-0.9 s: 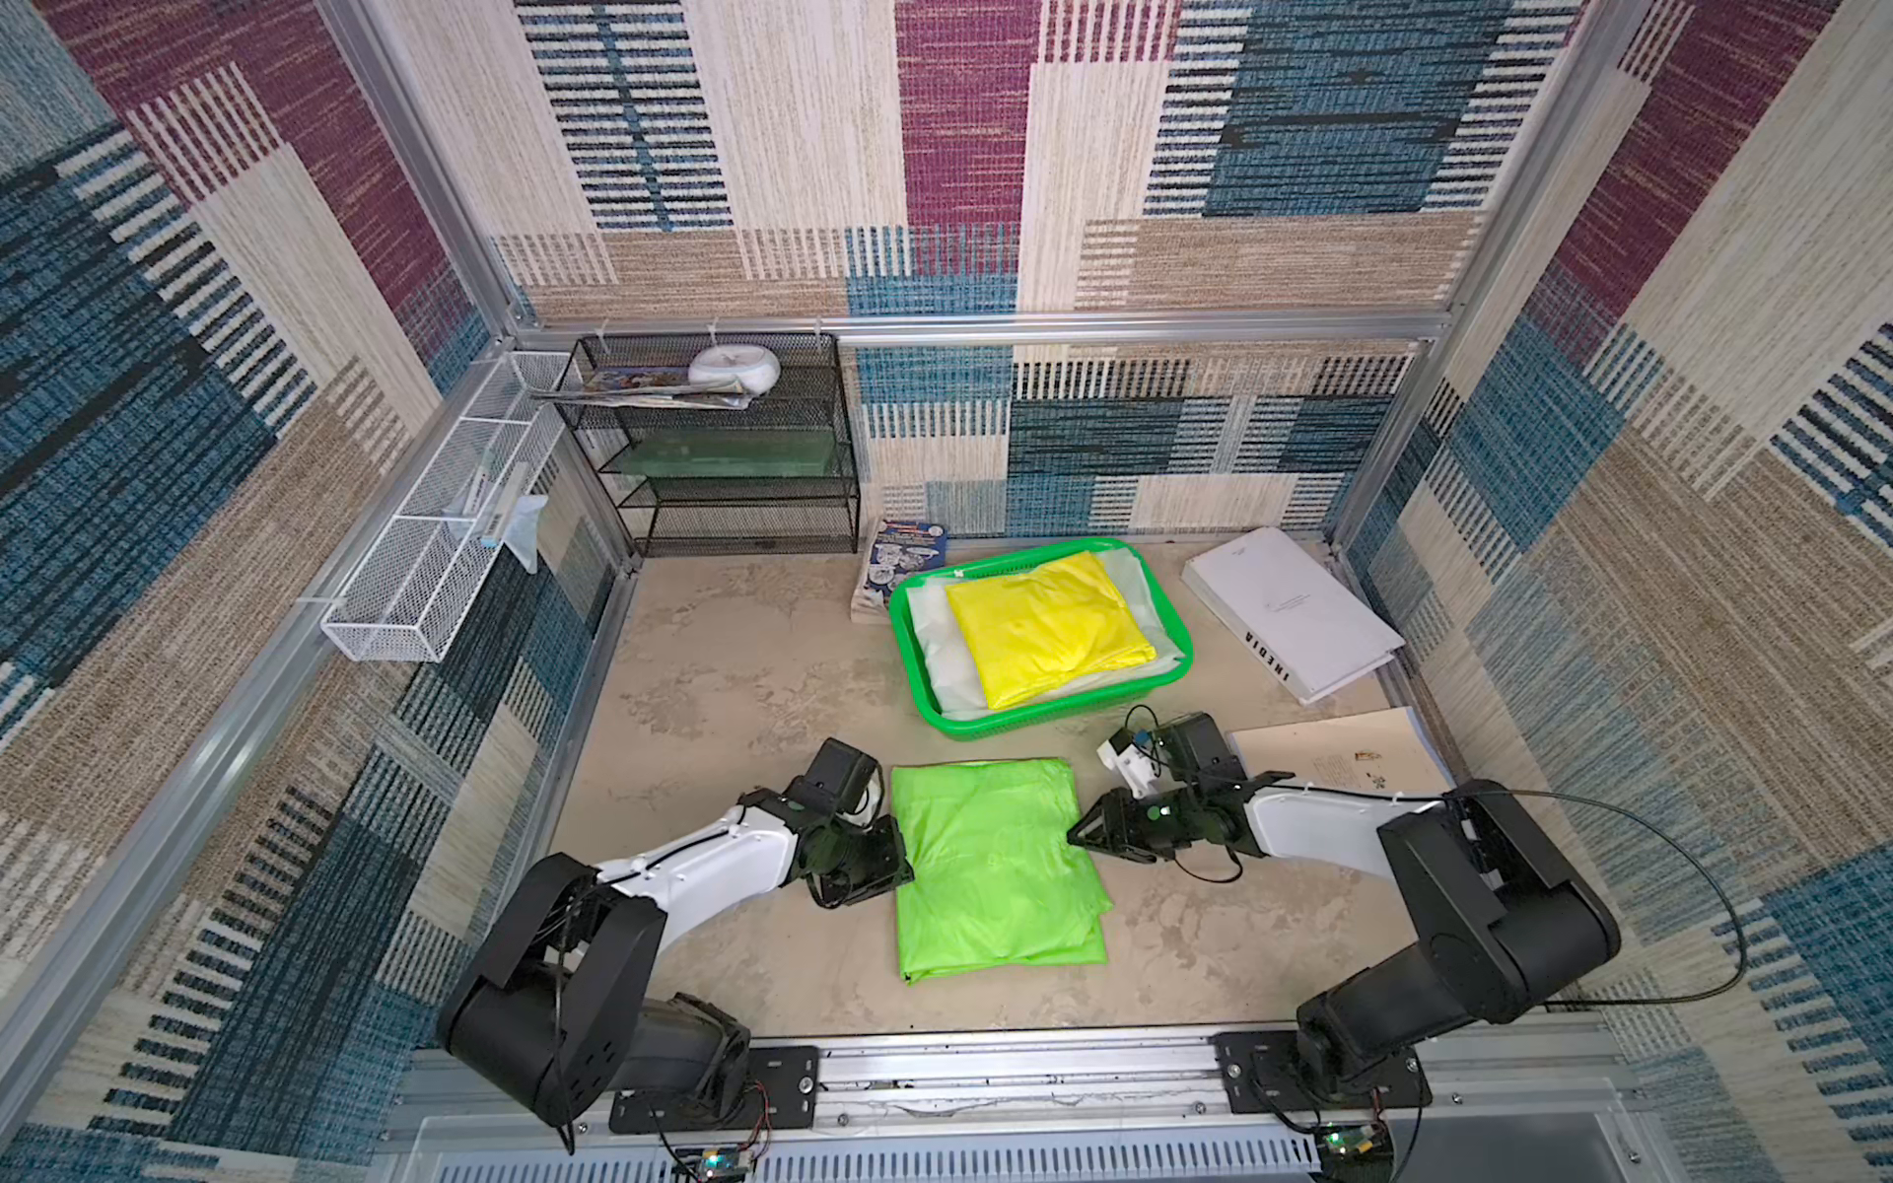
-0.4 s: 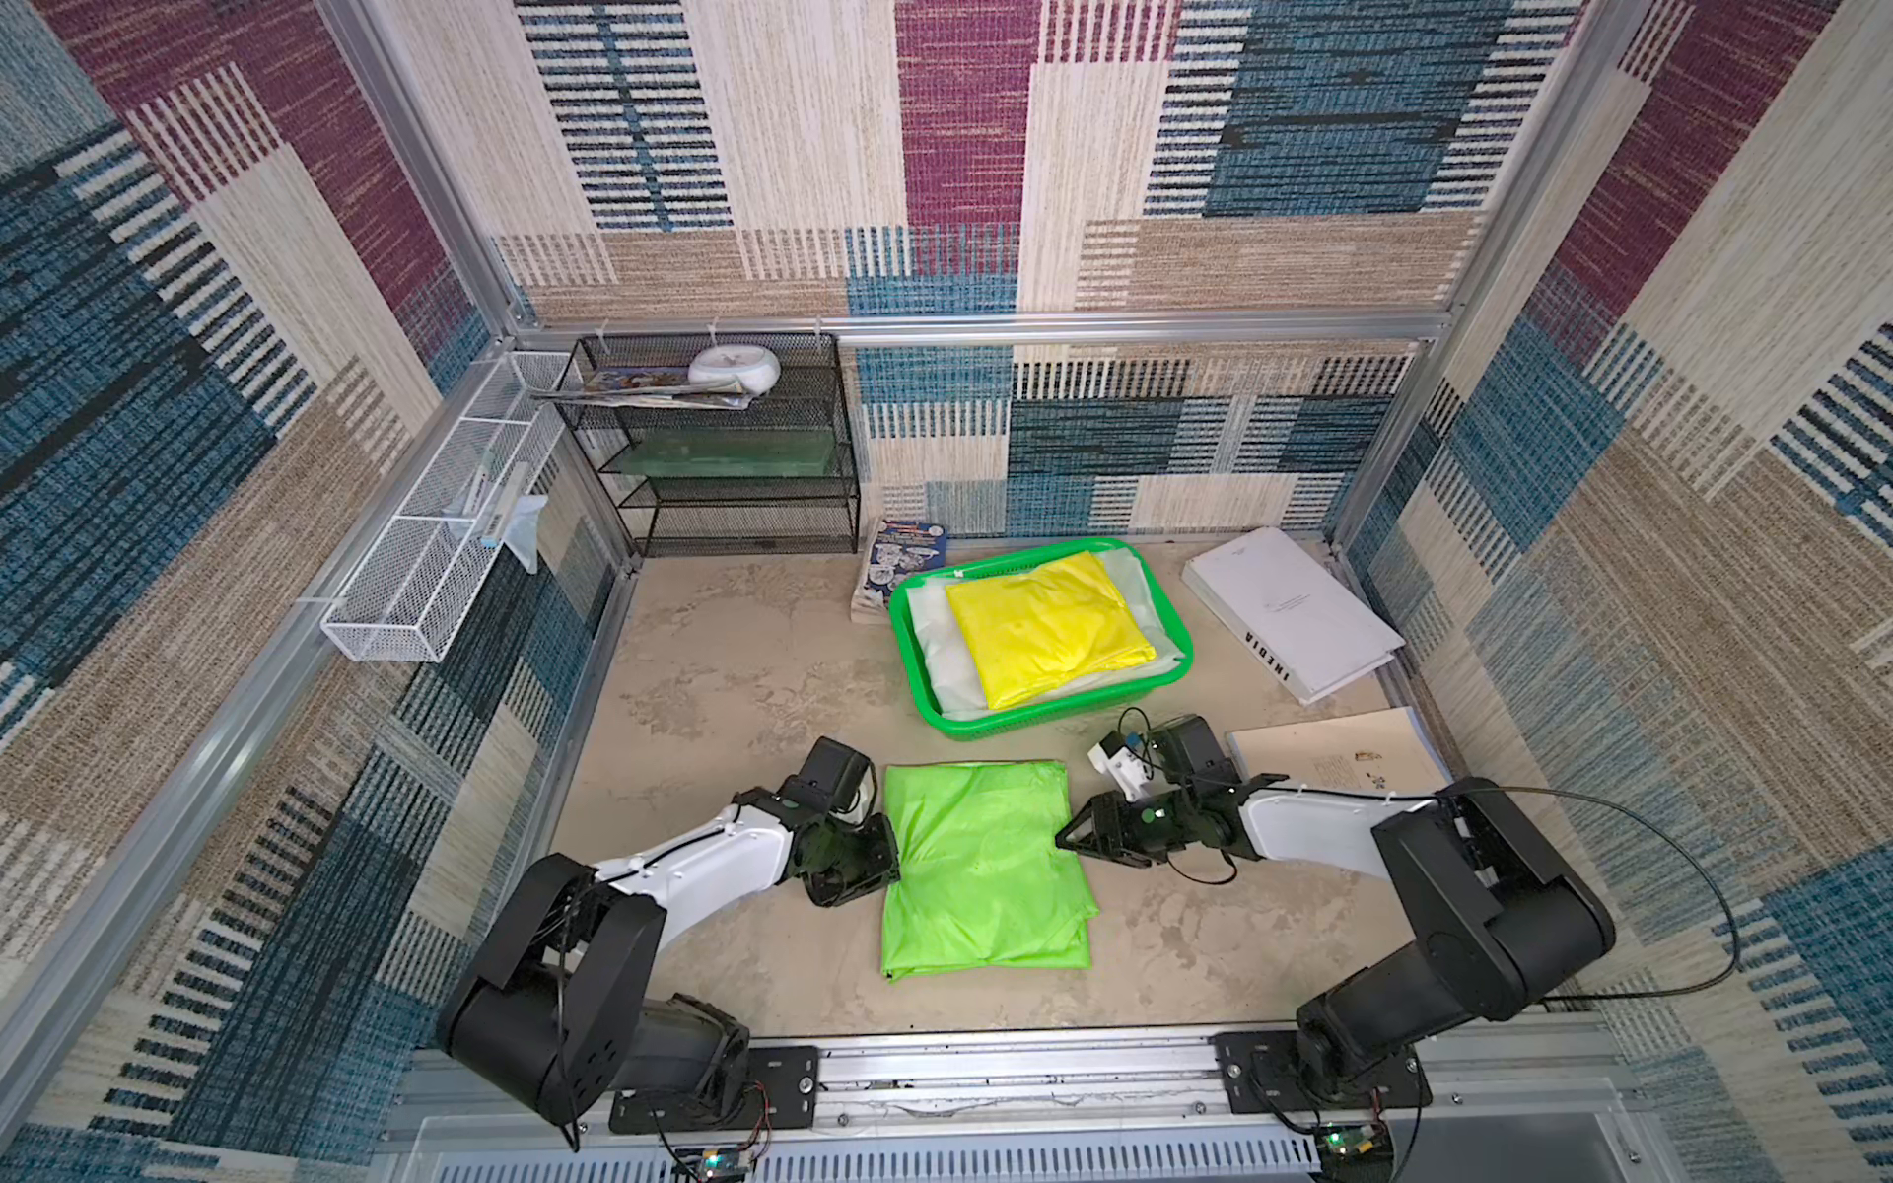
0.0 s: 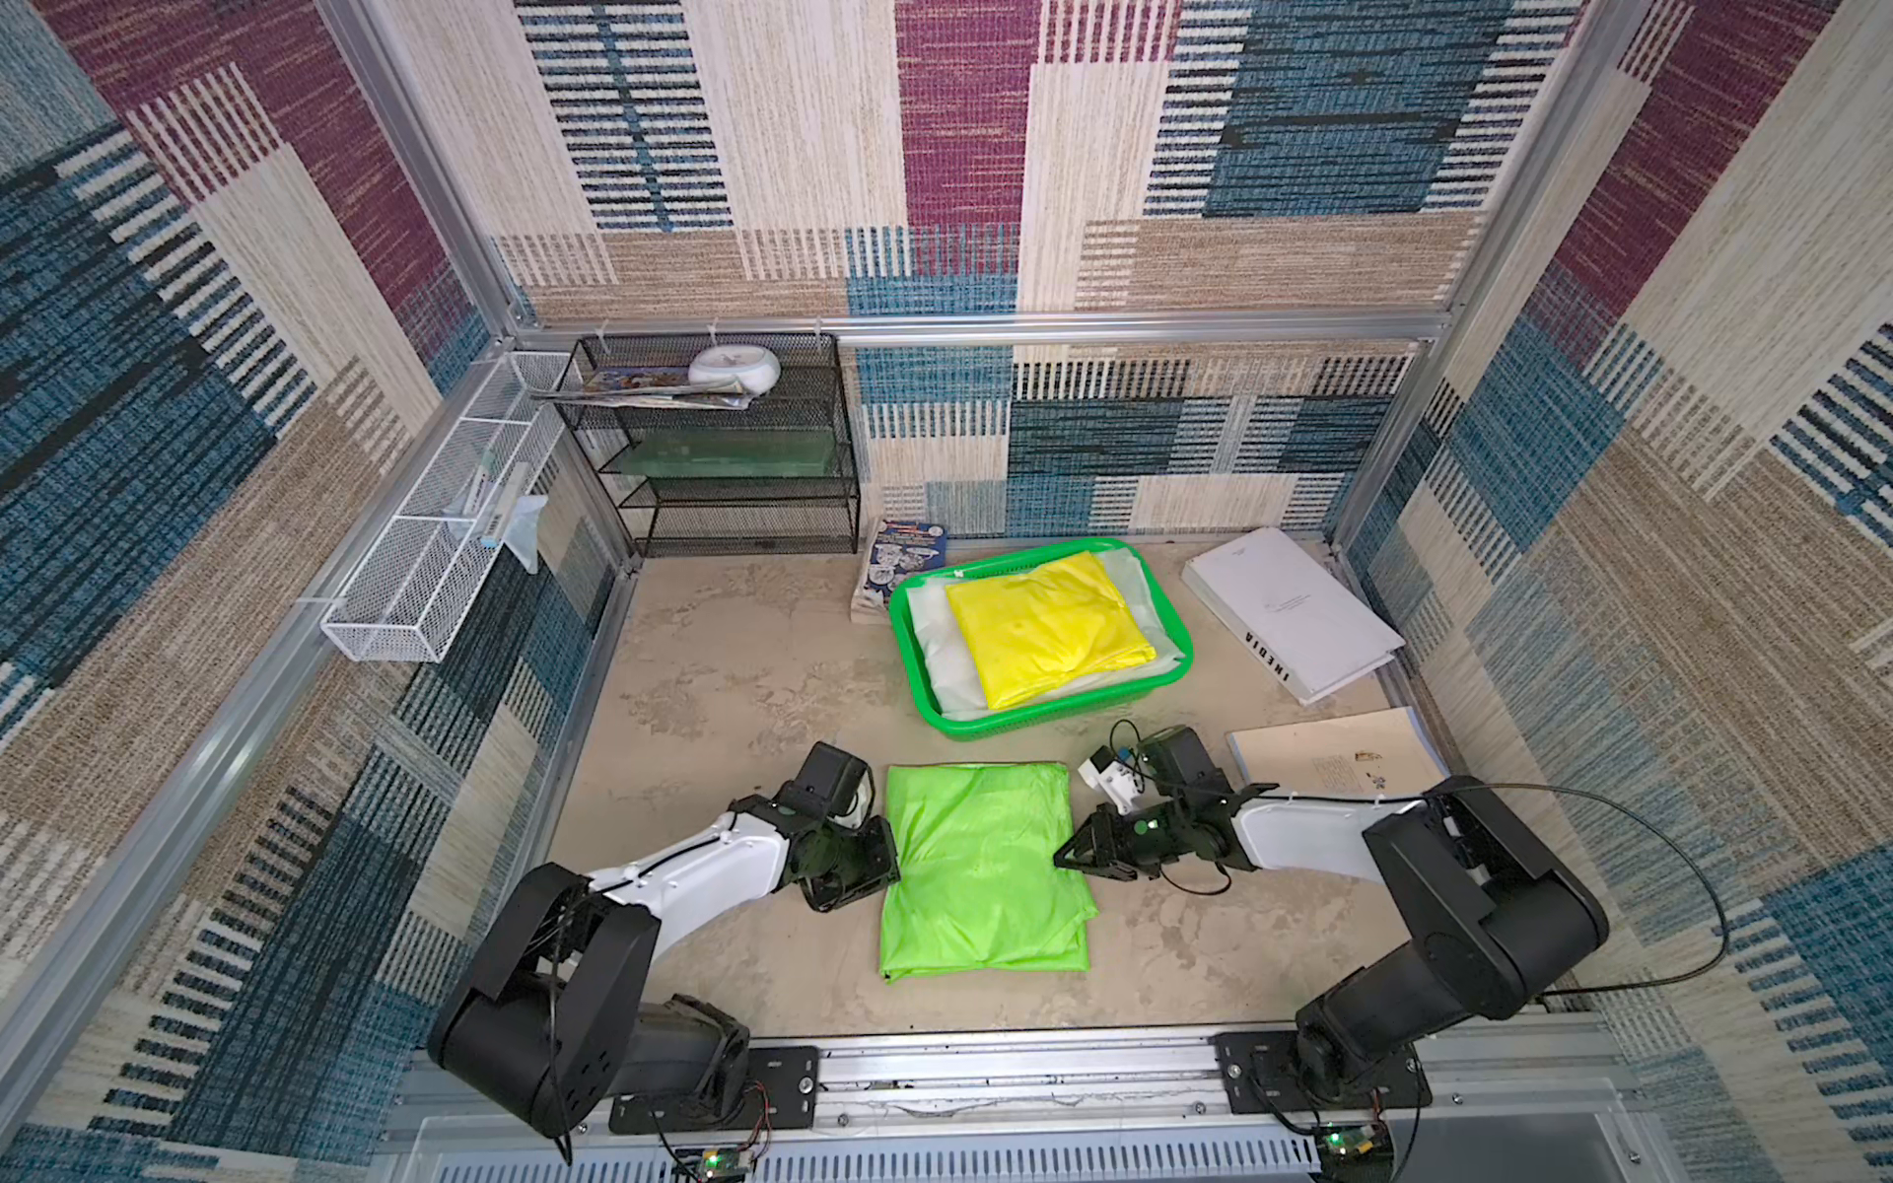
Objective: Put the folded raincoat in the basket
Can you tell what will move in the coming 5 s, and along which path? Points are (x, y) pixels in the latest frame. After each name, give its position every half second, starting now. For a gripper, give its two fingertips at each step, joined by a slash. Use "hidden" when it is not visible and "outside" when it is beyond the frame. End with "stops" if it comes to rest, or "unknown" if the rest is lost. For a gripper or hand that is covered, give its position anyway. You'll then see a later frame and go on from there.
folded lime green raincoat: (985, 867) (967, 834) (1032, 589) (1044, 602) (1056, 615) (1050, 615) (1050, 615) (1029, 657) (1024, 710) (1026, 733) (1026, 733)
green plastic basket: (1041, 636) (1041, 636) (1041, 636) (1041, 636) (1041, 636) (1041, 636) (1041, 636) (1022, 678) (1016, 727) (1017, 748) (1017, 748)
folded white raincoat: (1041, 636) (1041, 636) (1041, 636) (1041, 636) (1041, 636) (1041, 636) (1041, 636) (1022, 678) (1018, 727) (1021, 748) (1021, 748)
robot's left gripper: (891, 884)/(894, 882) (869, 854)/(871, 853) (946, 618)/(948, 617) (976, 628)/(978, 627) (938, 641)/(975, 623) (872, 690)/(915, 672) (855, 736)/(897, 718) (841, 747)/(884, 729) (838, 772)/(879, 754) (894, 766)/(916, 756) (981, 740)/(989, 737)
robot's right gripper: (1056, 859)/(1062, 862) (1050, 805)/(1051, 806) (1101, 570)/(1103, 570) (1108, 576)/(1110, 577) (1107, 570)/(1130, 589) (1161, 580)/(1191, 591) (1157, 620)/(1172, 625) (1150, 677)/(1159, 679) (1158, 768)/(1167, 770) (1165, 704)/(1206, 710) (1057, 656)/(1072, 664)

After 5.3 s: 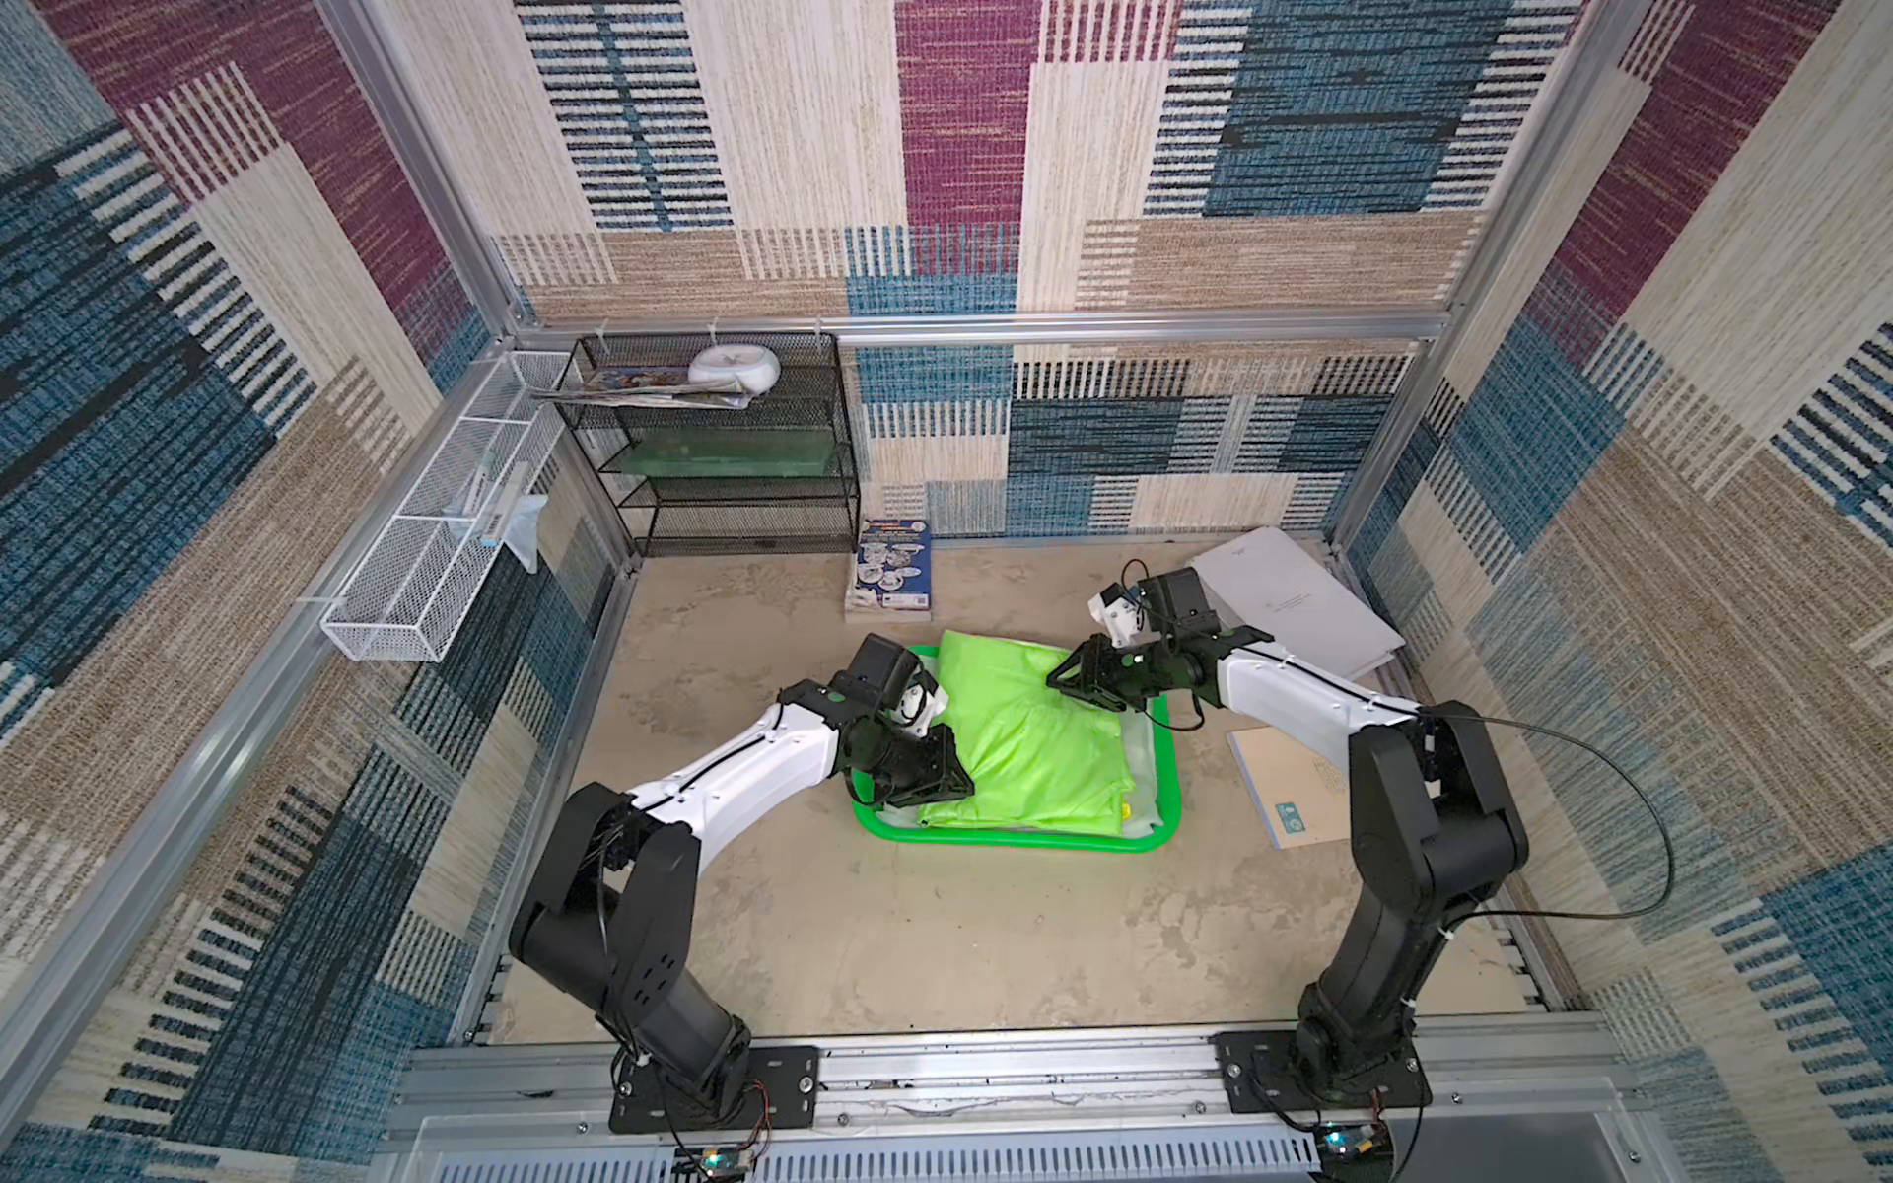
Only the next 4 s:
robot's left gripper: (964, 795)/(972, 792) (954, 749)/(971, 745) (985, 670)/(1003, 666) (963, 663)/(992, 658) (760, 720)/(833, 715) (694, 764)/(766, 751) (712, 740)/(767, 732) (713, 716)/(785, 710) (713, 716)/(785, 710)
robot's right gripper: (1050, 680)/(1064, 688) (1049, 664)/(1067, 672) (1058, 764)/(1072, 769) (1059, 747)/(1083, 751) (1190, 675)/(1255, 690) (1248, 711)/(1326, 737) (1272, 709)/(1347, 730) (1250, 690)/(1327, 701) (1249, 691)/(1326, 701)

